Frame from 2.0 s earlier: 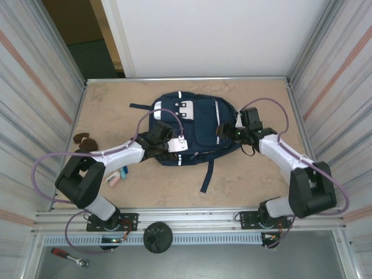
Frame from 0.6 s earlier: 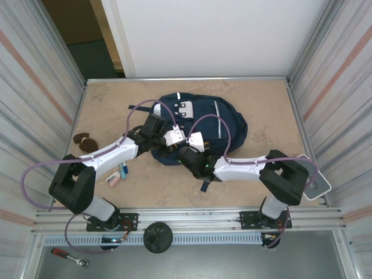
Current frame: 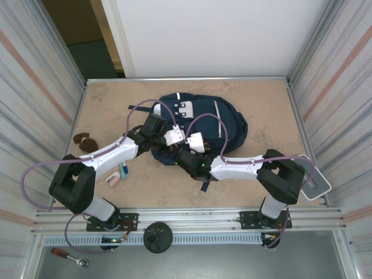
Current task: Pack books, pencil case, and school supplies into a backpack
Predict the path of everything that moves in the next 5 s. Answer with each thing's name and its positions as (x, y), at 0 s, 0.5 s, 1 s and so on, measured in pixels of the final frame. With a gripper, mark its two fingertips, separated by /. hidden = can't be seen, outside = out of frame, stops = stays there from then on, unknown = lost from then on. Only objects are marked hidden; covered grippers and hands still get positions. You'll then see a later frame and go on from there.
navy blue backpack: (196, 128) (196, 128) (196, 128) (196, 128) (196, 128) (195, 128) (192, 128) (186, 128) (183, 128) (181, 129) (177, 130)
left gripper: (178, 145)/(177, 148) (178, 145)/(177, 148) (178, 145)/(177, 148) (178, 145)/(177, 148) (183, 149)/(183, 153) (195, 141)/(195, 158) (189, 148)/(189, 153) (188, 145)/(187, 156) (199, 141)/(198, 164) (193, 140)/(191, 162) (185, 137)/(184, 158)
right gripper: (208, 145)/(195, 150) (209, 149)/(201, 151) (212, 149)/(210, 155) (221, 148)/(220, 155) (218, 150)/(218, 156) (219, 150)/(219, 156) (221, 150)/(221, 156) (219, 149)/(219, 156) (216, 150)/(216, 156) (215, 147)/(215, 154) (211, 145)/(211, 151)

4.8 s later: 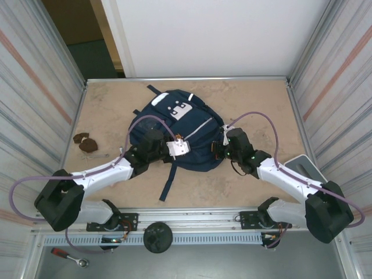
left gripper: (180, 136)/(178, 157) (195, 139)/(196, 162) (179, 148)/(179, 154) (177, 135)/(186, 155) (199, 135)/(205, 159) (198, 148)/(199, 154) (187, 147)/(189, 151) (199, 146)/(200, 152) (195, 146)/(196, 151) (186, 145)/(187, 149) (177, 144)/(178, 147)
right gripper: (212, 145)/(212, 151) (210, 145)/(210, 152) (216, 143)/(216, 149) (215, 144)/(215, 150) (213, 145)/(213, 151) (214, 145)/(214, 151) (214, 143)/(214, 150) (213, 146)/(213, 152) (213, 144)/(213, 151) (215, 141)/(215, 148) (216, 138)/(216, 145)

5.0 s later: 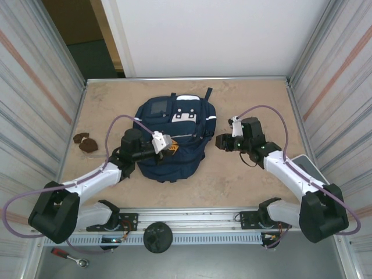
navy blue backpack: (175, 137) (175, 137) (175, 137) (174, 137) (174, 137) (173, 136) (173, 135) (174, 135) (187, 132) (199, 128) (201, 127)
left gripper: (177, 144)/(178, 147) (177, 144)/(178, 147) (177, 144)/(178, 147) (177, 144)/(178, 147) (177, 144)/(178, 147) (177, 143)/(178, 145) (177, 142)/(178, 145) (178, 143)/(179, 145) (183, 137)/(184, 140) (172, 126)/(172, 130) (172, 128)/(170, 136)
right gripper: (216, 138)/(216, 145) (212, 135)/(210, 144) (208, 133)/(203, 143) (206, 132)/(201, 142) (206, 132)/(202, 139) (204, 131)/(203, 137) (213, 125)/(213, 131) (215, 116)/(214, 121) (226, 125)/(225, 130) (224, 149)/(223, 155) (205, 153)/(204, 161)

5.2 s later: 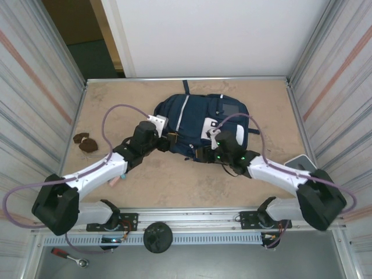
left gripper: (177, 133)/(175, 142) (175, 134)/(173, 142) (173, 134)/(172, 141) (171, 134)/(170, 140) (169, 132)/(168, 138) (171, 133)/(171, 138) (191, 140)/(190, 146) (199, 146)/(197, 153) (189, 149)/(187, 156) (179, 146)/(177, 153) (184, 147)/(182, 153)
right gripper: (197, 149)/(196, 158) (194, 148)/(194, 156) (192, 147)/(191, 155) (195, 147)/(194, 155) (201, 148)/(201, 155) (207, 148)/(207, 156) (213, 149)/(212, 156) (216, 149)/(215, 156) (216, 149)/(215, 156) (220, 149)/(219, 156) (217, 143)/(216, 150)

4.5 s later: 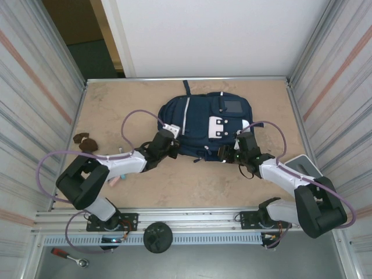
navy blue backpack: (206, 126) (202, 123) (198, 121) (195, 119) (196, 119) (197, 119) (199, 120) (201, 121) (205, 123) stops
left gripper: (179, 146)/(177, 153) (184, 147)/(182, 153) (189, 147)/(187, 152) (189, 148)/(186, 153) (181, 149)/(179, 155) (179, 151)/(176, 157) (184, 153)/(181, 159) (189, 155)/(186, 161) (180, 150)/(178, 155) (176, 147)/(174, 154) (174, 146)/(171, 153)
right gripper: (220, 149)/(219, 156) (217, 143)/(216, 150) (214, 137)/(213, 144) (213, 135)/(212, 142) (216, 138)/(215, 145) (217, 142)/(216, 147) (215, 144)/(214, 150) (214, 147)/(212, 152) (226, 144)/(225, 150) (210, 142)/(210, 149) (196, 144)/(199, 150)

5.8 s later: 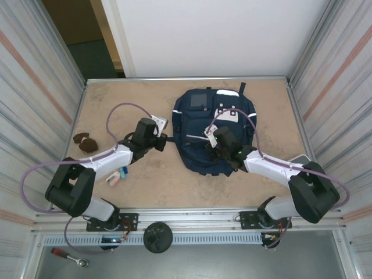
navy blue backpack: (214, 130) (216, 131) (216, 131) (218, 132) (221, 133) (224, 133) (221, 131) stops
white marker with blue cap: (124, 160) (124, 160) (124, 160) (124, 160) (124, 160) (124, 160) (124, 160) (126, 159) (132, 155) (148, 151) (171, 146)
left gripper: (167, 137)/(166, 142) (176, 136)/(187, 147) (183, 136)/(192, 147) (179, 135)/(185, 144) (176, 134)/(178, 141) (172, 133)/(171, 138) (143, 138)/(145, 148) (130, 141)/(134, 151) (133, 139)/(135, 146) (148, 137)/(149, 142) (170, 133)/(172, 138)
right gripper: (207, 146)/(210, 152) (212, 142)/(214, 149) (212, 142)/(214, 149) (211, 139)/(213, 146) (210, 136)/(212, 143) (209, 133)/(210, 140) (200, 139)/(201, 145) (197, 141)/(199, 148) (200, 141)/(202, 148) (203, 134)/(205, 142) (205, 124)/(207, 132)

